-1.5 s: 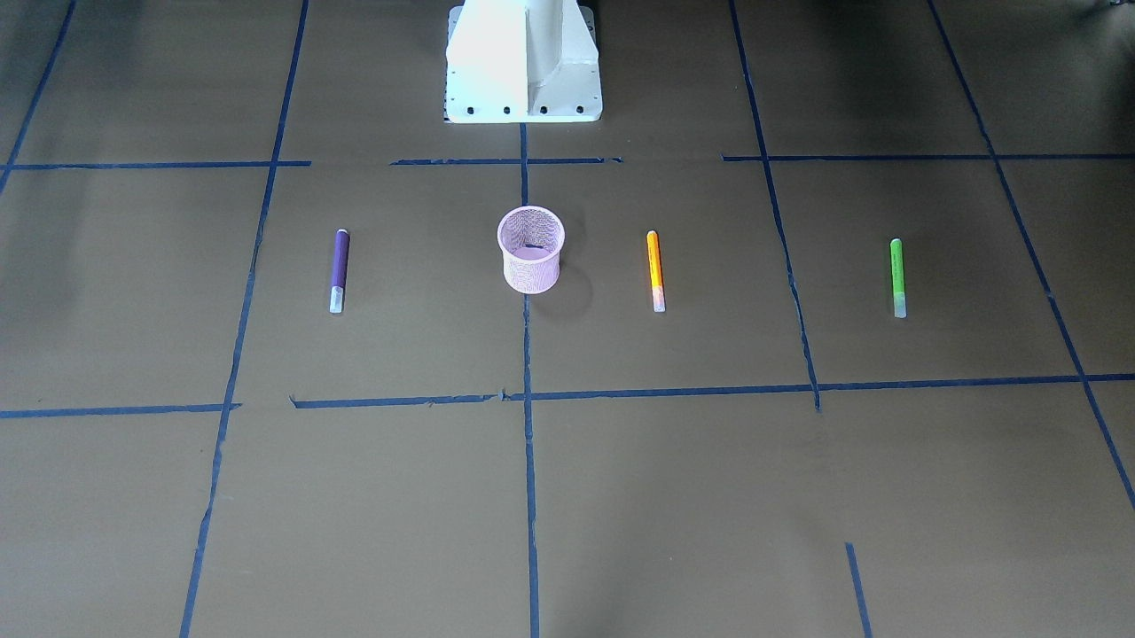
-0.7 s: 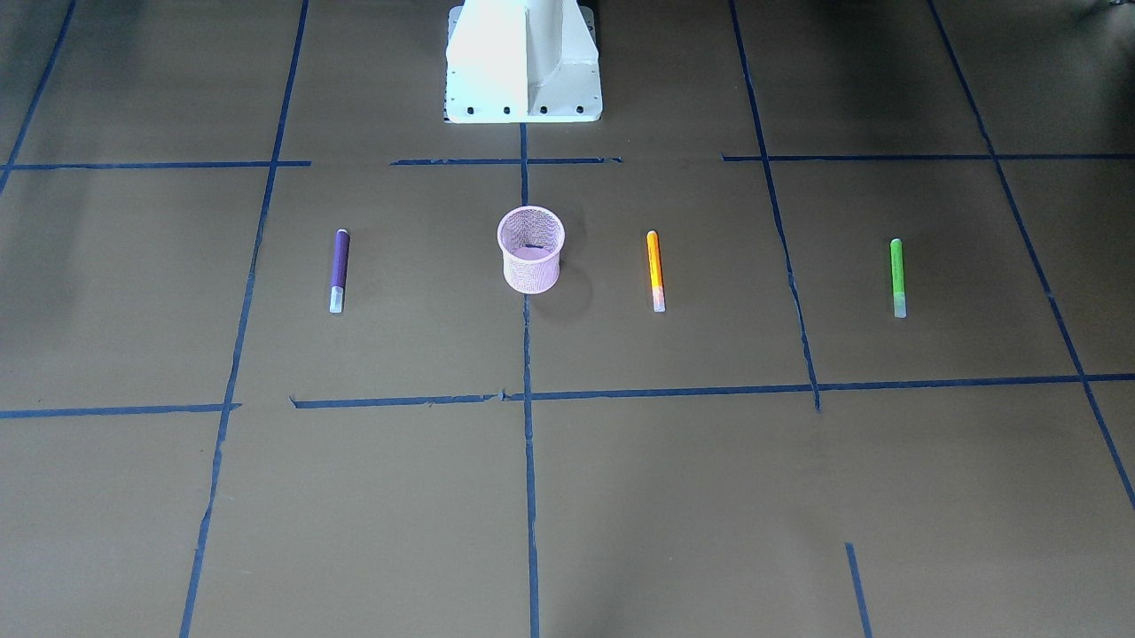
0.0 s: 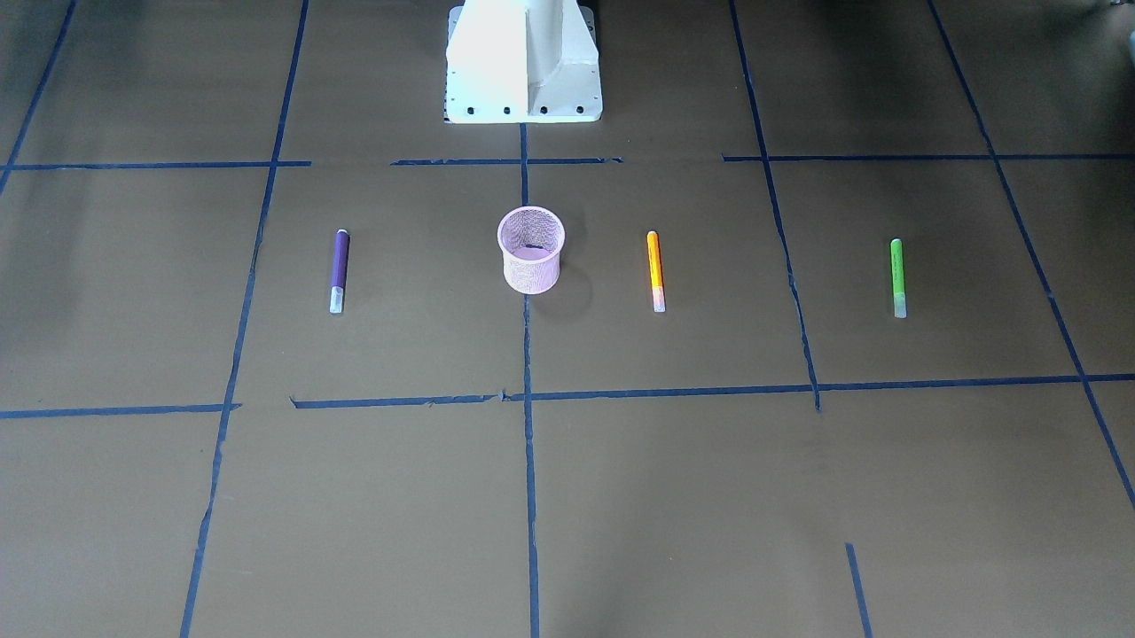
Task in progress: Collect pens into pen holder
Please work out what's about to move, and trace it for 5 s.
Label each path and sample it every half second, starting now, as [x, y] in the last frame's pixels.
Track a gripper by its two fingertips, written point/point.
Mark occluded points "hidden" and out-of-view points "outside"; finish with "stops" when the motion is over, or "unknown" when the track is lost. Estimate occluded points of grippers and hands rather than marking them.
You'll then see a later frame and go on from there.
green pen: [897, 278] [897, 278] [897, 278] [897, 278] [897, 278] [898, 278] [898, 278] [898, 278] [895, 277] [884, 275] [839, 267]
robot's left gripper: outside [1070, 276]/[1004, 260] [978, 284]/[916, 274] [935, 283]/[878, 274] [923, 290]/[879, 283] [922, 291]/[881, 285] [916, 292]/[883, 287] [904, 292]/[891, 290] [902, 290]/[891, 288] [890, 290]/[878, 287] [847, 278]/[833, 274]

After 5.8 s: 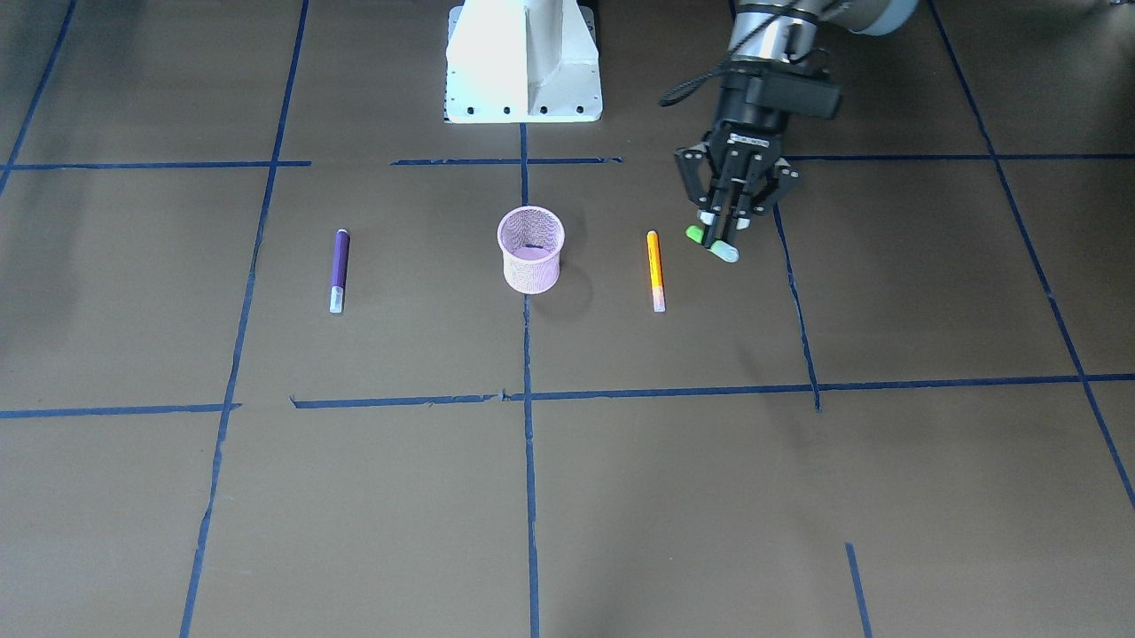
green pen: [711, 245] [635, 228] [575, 218] [554, 224] [538, 232] [536, 243] stops
robot's left gripper: [719, 251]/[706, 249] [631, 221]/[618, 220] [576, 223]/[564, 222] [548, 227]/[536, 226] [547, 233]/[533, 232] [568, 220]/[508, 214] [581, 205]/[511, 193] [661, 197]/[592, 189] [792, 196]/[719, 183] [815, 194]/[742, 178] [815, 194]/[742, 178]

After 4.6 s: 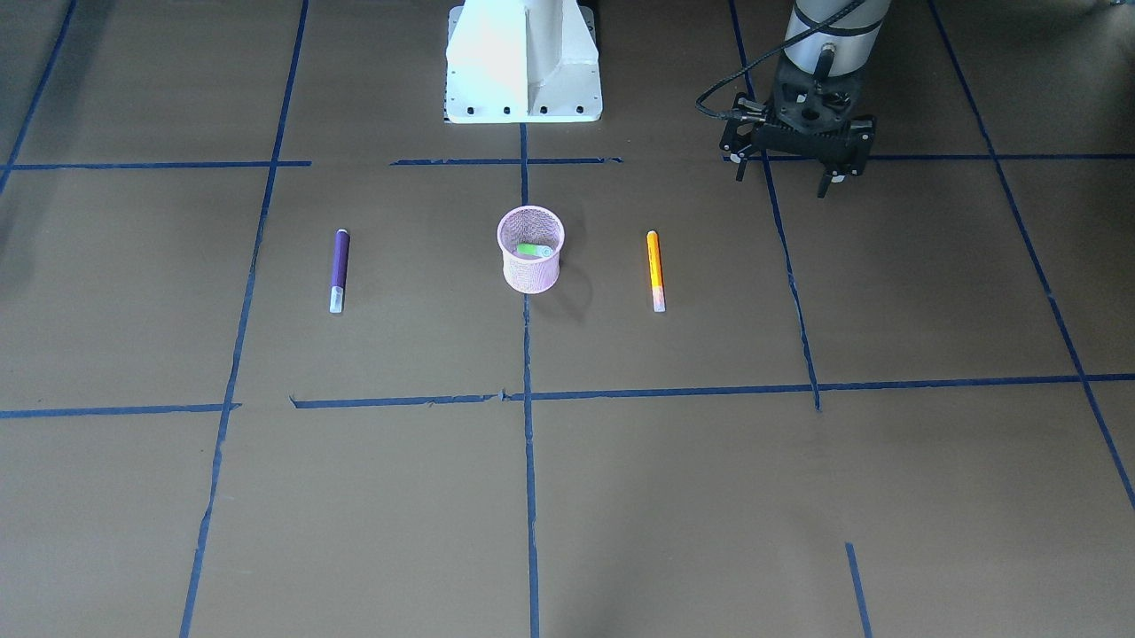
yellow pen: hidden hidden hidden hidden hidden hidden hidden [80, 333] [183, 320] [373, 296] [456, 260]
robot's left gripper: [816, 194]/[742, 178] [815, 194]/[742, 178] [815, 194]/[742, 178] [815, 194]/[741, 178] [814, 194]/[741, 178] [815, 195]/[741, 179] [822, 195]/[748, 181] [873, 192]/[798, 187] [913, 198]/[836, 193] [907, 202]/[832, 196] [893, 213]/[819, 207]
robot's right gripper: outside outside outside outside outside outside outside [20, 354]/[7, 358] [178, 346]/[164, 350] [381, 312]/[368, 318] [491, 266]/[478, 272]

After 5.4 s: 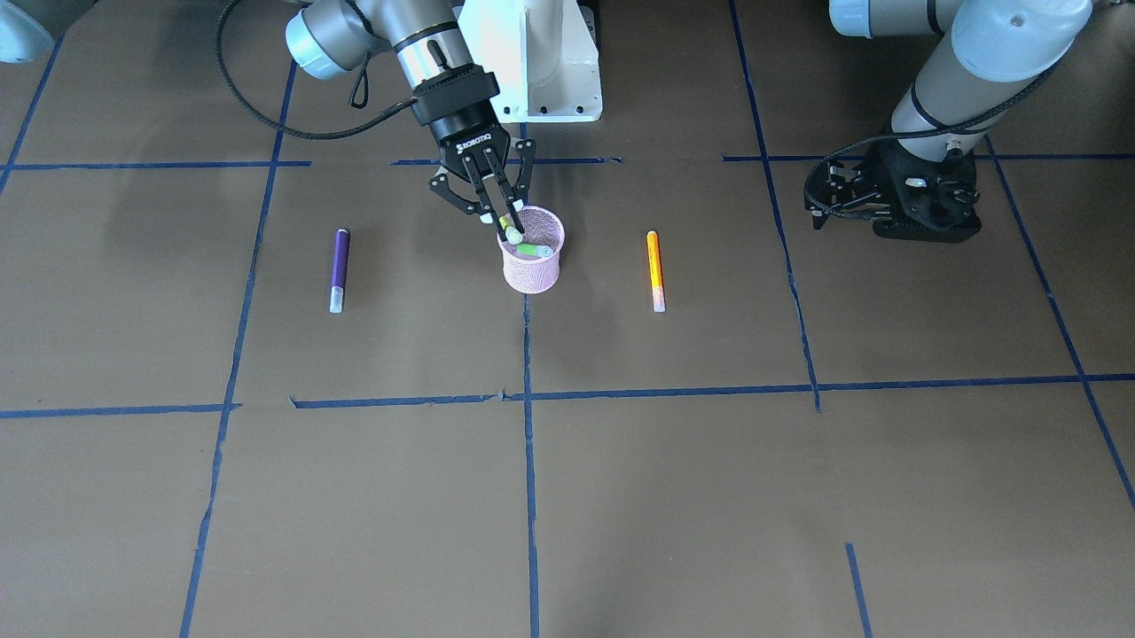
yellow pen: [511, 227] [522, 234] [533, 242] stops
robot's left gripper: [889, 229]/[817, 224] [888, 233]/[816, 227] [888, 233]/[816, 226] [888, 232]/[815, 226] [877, 230]/[805, 224] [797, 232]/[730, 230] [733, 256]/[672, 258] [701, 283]/[652, 284] [692, 286]/[651, 286] [682, 286]/[645, 286] [672, 289]/[647, 289]
robot's right gripper: [523, 237]/[511, 242] [533, 231]/[521, 236] [544, 236]/[528, 242] [574, 222]/[515, 244] [561, 240]/[494, 263] [487, 285]/[416, 305] [369, 305]/[292, 324] [269, 307]/[189, 329] [259, 305]/[180, 327] stops

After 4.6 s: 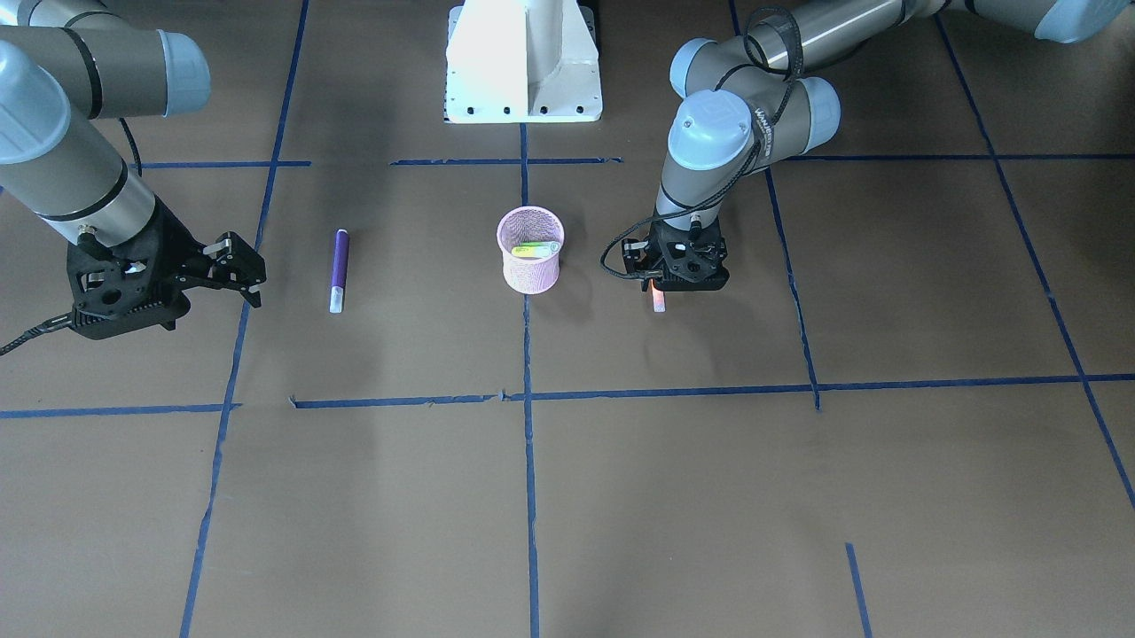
orange pen: [654, 271] [654, 271] [654, 271] [653, 269] [644, 267] [613, 263] [573, 254] [532, 246] [525, 242] stops
robot's left gripper: [681, 286]/[643, 286] [671, 289]/[648, 289] [670, 290]/[650, 290] [664, 289]/[653, 289] [652, 287]/[640, 285] [616, 283]/[603, 280] [553, 265]/[540, 262] [532, 260]/[519, 256] [528, 259]/[515, 255] [527, 259]/[515, 256] [537, 259]/[499, 248]

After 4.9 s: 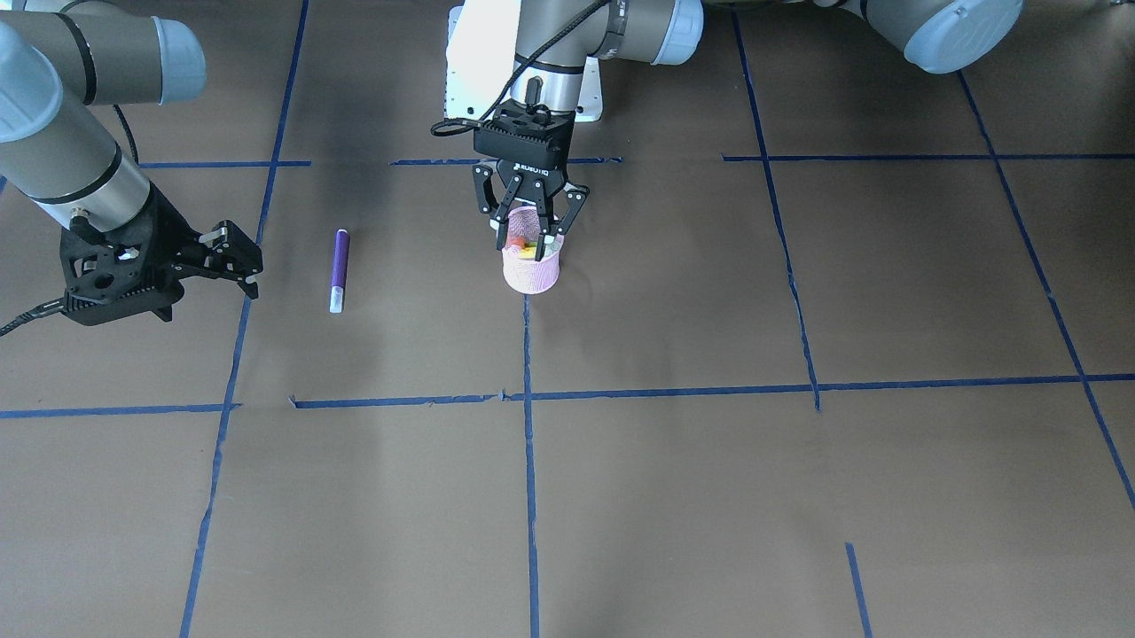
robot's left gripper: [535, 259]/[504, 250] [545, 253]/[485, 234] [562, 257]/[497, 236] [646, 275]/[576, 259] [747, 251]/[675, 238] [778, 247]/[706, 234] stops
robot's right gripper: [254, 297]/[175, 319] [254, 297]/[175, 318] [255, 297]/[175, 318] [255, 298]/[175, 317] [277, 298]/[200, 307] [336, 289]/[270, 292] [336, 279]/[283, 284] [356, 271]/[315, 275] [364, 281]/[328, 286] [352, 287]/[325, 290] [348, 288]/[329, 290]

